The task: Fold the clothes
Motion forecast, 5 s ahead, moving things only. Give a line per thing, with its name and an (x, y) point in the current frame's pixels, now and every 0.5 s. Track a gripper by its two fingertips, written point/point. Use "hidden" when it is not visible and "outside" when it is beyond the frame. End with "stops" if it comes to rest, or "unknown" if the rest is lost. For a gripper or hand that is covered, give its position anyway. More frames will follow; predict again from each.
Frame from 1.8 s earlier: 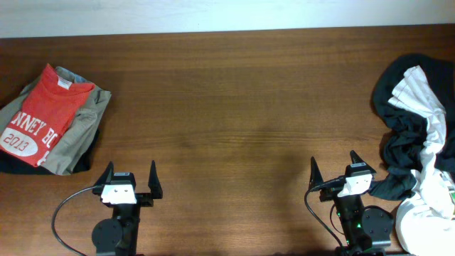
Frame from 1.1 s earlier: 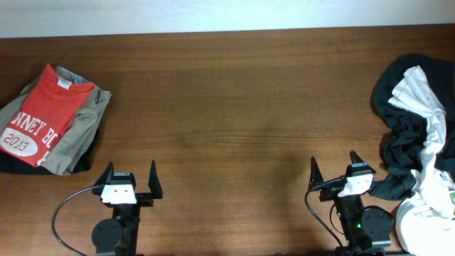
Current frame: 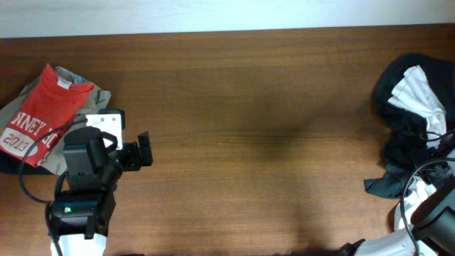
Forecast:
white T-shirt with robot print: (429, 174) (403, 135) (364, 132) (324, 129) (284, 127) (269, 122) (203, 106) (183, 102) (182, 102) (195, 103) (228, 106)
robot's left gripper: (106, 136)/(146, 135) (106, 136)/(146, 135) (128, 133)/(164, 134) (134, 132)/(168, 134) (150, 132)/(182, 135) (182, 126)/(182, 126) (123, 159)/(155, 151) (142, 159)/(142, 159) (134, 148)/(134, 148) (119, 104)/(119, 104) (60, 53)/(60, 53)
robot's right gripper: (425, 178)/(427, 180) (392, 82)/(395, 84) (301, 112)/(333, 110) (281, 154)/(281, 154) (271, 115)/(303, 113) (327, 118)/(357, 128) (326, 118)/(360, 128) (313, 125)/(346, 133) (274, 131)/(298, 139) (318, 87)/(318, 87) (408, 37)/(408, 37)

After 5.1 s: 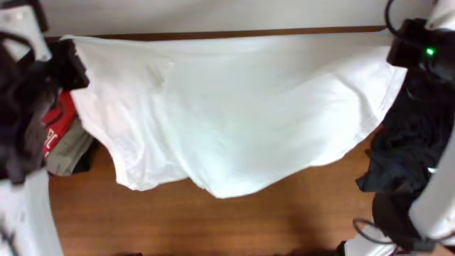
white T-shirt with robot print: (235, 107) (237, 94) (238, 96) (243, 111) (242, 116) (240, 116) (238, 116) (238, 118) (237, 128) (236, 138) (235, 139)
robot's left gripper: (72, 45)/(72, 45) outside (154, 130)/(154, 130) (147, 167)/(147, 167) (142, 144)/(142, 144) (135, 124)/(158, 119) (168, 135)/(189, 137) (156, 170)/(177, 169) (154, 172)/(177, 169) (151, 185)/(173, 182) (133, 84)/(163, 83)
robot's right gripper: (396, 36)/(396, 36) outside (340, 131)/(340, 131) (349, 164)/(350, 165) (356, 142)/(356, 142) (334, 115)/(360, 123) (333, 149)/(349, 154) (340, 177)/(353, 180) (328, 137)/(350, 143) (340, 168)/(350, 170) (341, 126)/(370, 134)

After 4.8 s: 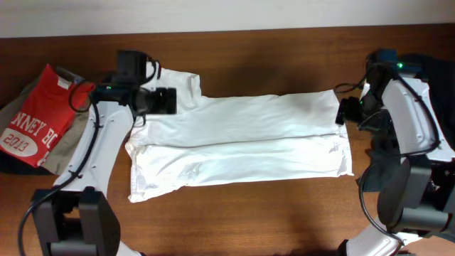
white T-shirt with robot print: (235, 139) (235, 139) (235, 140) (236, 144) (240, 155) (237, 165) (233, 164) (226, 163) (217, 165) stops
robot's left gripper: (142, 102)/(174, 102) (162, 87)/(177, 87) (166, 87)/(166, 87) (172, 95)/(172, 95) (155, 134)/(155, 134) (145, 169)/(165, 165) (145, 156)/(165, 153) stops
robot's right gripper: (340, 126)/(370, 134) (341, 125)/(370, 133) (326, 92)/(351, 96) (326, 94)/(326, 94) (355, 125)/(355, 125) (353, 157)/(365, 159) (339, 161)/(348, 163) (294, 145)/(295, 145) (257, 150)/(277, 145) (255, 156)/(258, 155) (244, 167)/(246, 166)

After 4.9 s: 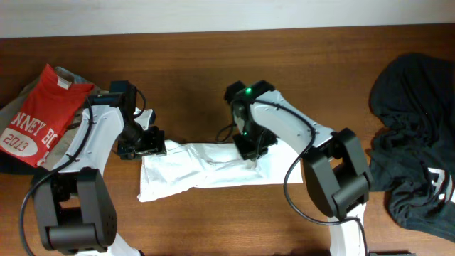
white T-shirt with robot print: (218, 166) (211, 163) (203, 159) (196, 154) (202, 154) (148, 123) (65, 97) (46, 110) stops
robot's left gripper: (143, 157)/(166, 153) (133, 156)/(165, 152) (145, 151)/(145, 151) (195, 134)/(195, 135) (148, 120)/(181, 120) (167, 128)/(168, 127) (22, 95)/(23, 94) (80, 75)/(116, 70) (102, 116)/(145, 117) (113, 171)/(153, 172) (113, 172)/(153, 173)
robot's right gripper: (254, 160)/(254, 160) (253, 147)/(282, 139) (312, 131)/(346, 136) (327, 130)/(361, 135) (327, 130)/(362, 135) (327, 130)/(362, 136) (327, 130)/(362, 136) (310, 109)/(342, 115) (340, 129)/(380, 133) (334, 156)/(373, 160) (316, 154)/(355, 148)

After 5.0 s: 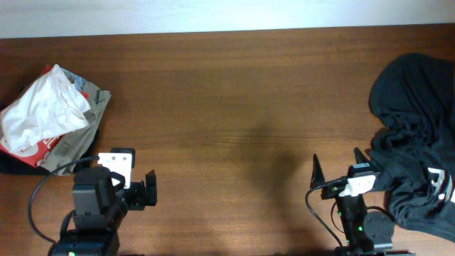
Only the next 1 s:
robot's left gripper: (113, 172)/(153, 173) (113, 172)/(153, 173) (117, 155)/(157, 158)

